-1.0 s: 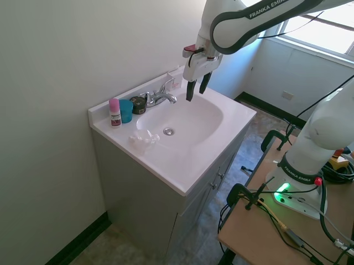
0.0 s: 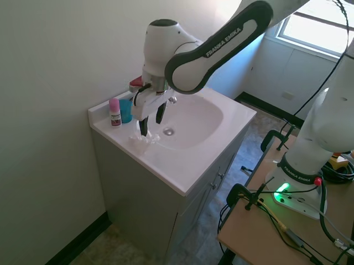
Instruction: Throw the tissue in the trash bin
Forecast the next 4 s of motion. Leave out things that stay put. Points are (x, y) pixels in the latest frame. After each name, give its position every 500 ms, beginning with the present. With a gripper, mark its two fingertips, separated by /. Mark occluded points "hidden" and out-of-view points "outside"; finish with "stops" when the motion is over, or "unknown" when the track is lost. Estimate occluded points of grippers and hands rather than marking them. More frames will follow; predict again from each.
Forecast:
crumpled white tissue: (144, 141) (144, 141) (145, 141) (146, 140) (159, 119) (191, 70) (222, 21) (223, 46) (223, 72)
robot gripper: (144, 135)/(158, 123) (137, 143)/(152, 130) (136, 144)/(149, 133) (140, 140)/(146, 133) (155, 117)/(158, 114) (188, 67)/(191, 66) (222, 17)/(225, 18) (222, 43)/(225, 43) (223, 68)/(225, 68)

